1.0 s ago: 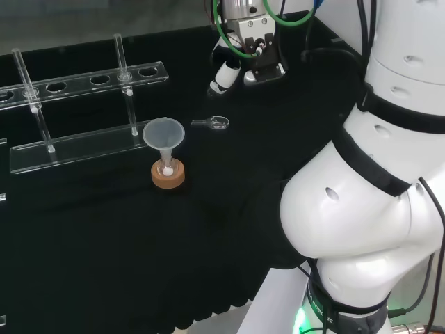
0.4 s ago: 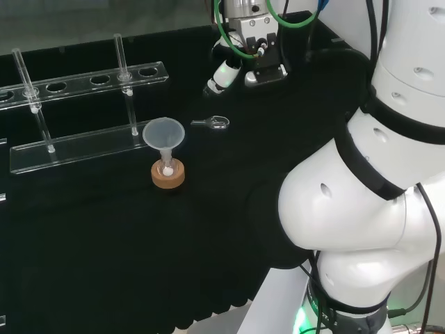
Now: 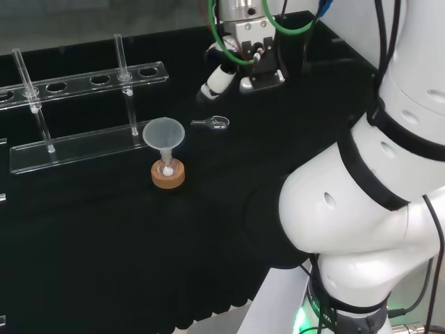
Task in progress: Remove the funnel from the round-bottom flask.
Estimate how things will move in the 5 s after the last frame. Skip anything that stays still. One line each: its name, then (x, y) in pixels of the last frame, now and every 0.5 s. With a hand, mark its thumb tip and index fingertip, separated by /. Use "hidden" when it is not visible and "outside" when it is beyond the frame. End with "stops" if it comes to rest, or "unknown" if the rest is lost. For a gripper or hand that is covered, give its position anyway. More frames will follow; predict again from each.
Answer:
robot hand: (200, 99)/(208, 64) (165, 121)/(172, 82) (152, 135)/(159, 94) (151, 145)/(155, 106) (150, 158)/(153, 119) (150, 164)/(153, 124) (153, 163)/(155, 124) (154, 165)/(156, 126) (155, 166)/(156, 130) (157, 165)/(158, 132) (160, 164)/(160, 135)

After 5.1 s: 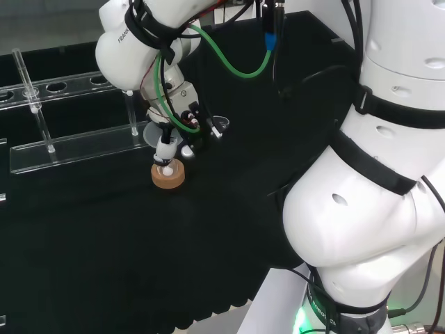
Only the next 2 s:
translucent plastic funnel: (164, 140) (164, 138) (162, 132) (159, 119) (155, 108)
robot hand: (160, 164)/(161, 136) (159, 158)/(161, 134) (156, 150)/(159, 128) (152, 137)/(155, 116) (148, 126)/(152, 104)

